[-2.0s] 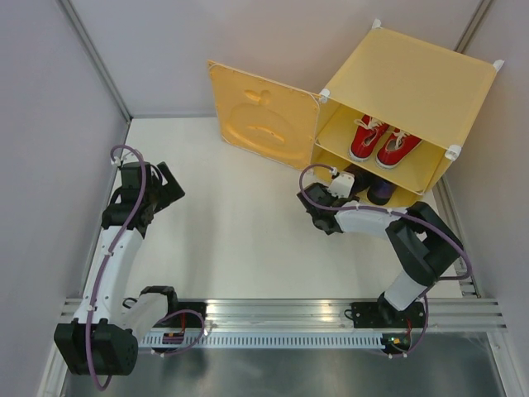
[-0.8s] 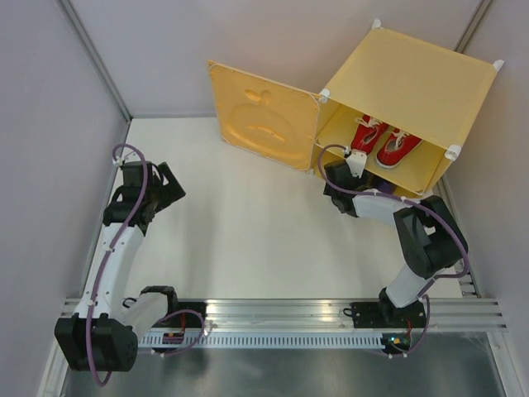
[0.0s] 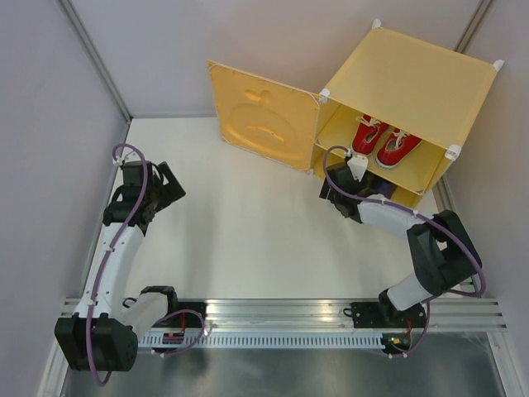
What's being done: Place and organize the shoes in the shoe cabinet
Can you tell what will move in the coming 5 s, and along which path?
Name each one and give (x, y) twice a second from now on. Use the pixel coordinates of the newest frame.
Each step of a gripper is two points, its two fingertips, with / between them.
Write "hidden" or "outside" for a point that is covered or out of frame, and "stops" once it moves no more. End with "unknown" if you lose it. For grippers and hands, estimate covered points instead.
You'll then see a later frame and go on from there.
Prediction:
robot's left gripper: (154, 203)/(179, 189) (154, 203)/(179, 189) (154, 203)/(179, 189) (154, 203)/(179, 189) (154, 203)/(179, 189) (157, 203)/(182, 189) (172, 193)/(196, 183) (189, 150)/(213, 145) (195, 98)/(219, 94) (186, 59)/(209, 44) (203, 62)/(223, 53)
robot's right gripper: (329, 190)/(350, 196) (322, 200)/(340, 203) (324, 193)/(340, 196) (329, 188)/(345, 190) (329, 187)/(345, 189) (322, 179)/(346, 181) (346, 168)/(377, 169) (375, 178)/(409, 182) (366, 189)/(398, 189) (354, 191)/(383, 189) (350, 195)/(379, 193)

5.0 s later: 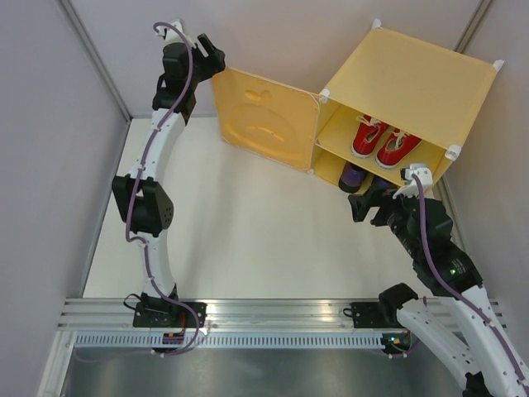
yellow cabinet door: (265, 117) (264, 120) (261, 133) (264, 153) (287, 173) (329, 183) (357, 169) (373, 162) stops
robot's left gripper: (204, 62)/(224, 53) (207, 66)/(227, 61) (195, 89)/(216, 85) (199, 131)/(218, 128) (191, 157)/(210, 154) (195, 182)/(215, 179) (179, 195)/(203, 190) (172, 203)/(196, 198) (169, 202)/(194, 196) stops
robot's right gripper: (350, 195)/(379, 193) (353, 196)/(382, 194) (359, 200)/(388, 198) (365, 204)/(395, 202) (369, 204)/(399, 202) (381, 187)/(415, 185) (357, 179)/(388, 175) (355, 172)/(388, 173) (379, 157)/(412, 167) (392, 156)/(424, 170) (389, 157)/(421, 170)

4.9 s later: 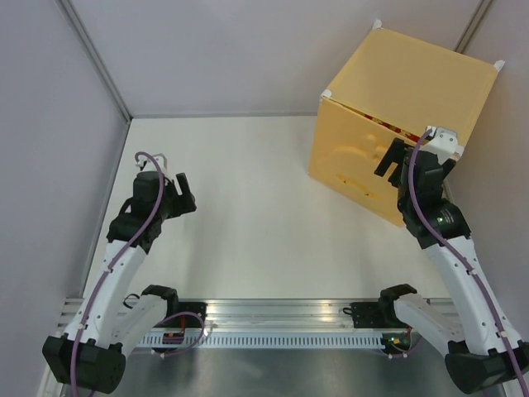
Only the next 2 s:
robot's left gripper: (168, 203)/(193, 197) (158, 194)/(186, 187) (97, 202)/(131, 194) (70, 217)/(104, 207) (70, 218)/(104, 207)
robot's right gripper: (389, 157)/(421, 170) (415, 153)/(451, 166) (465, 185)/(506, 201) (492, 202)/outside (496, 204)/outside

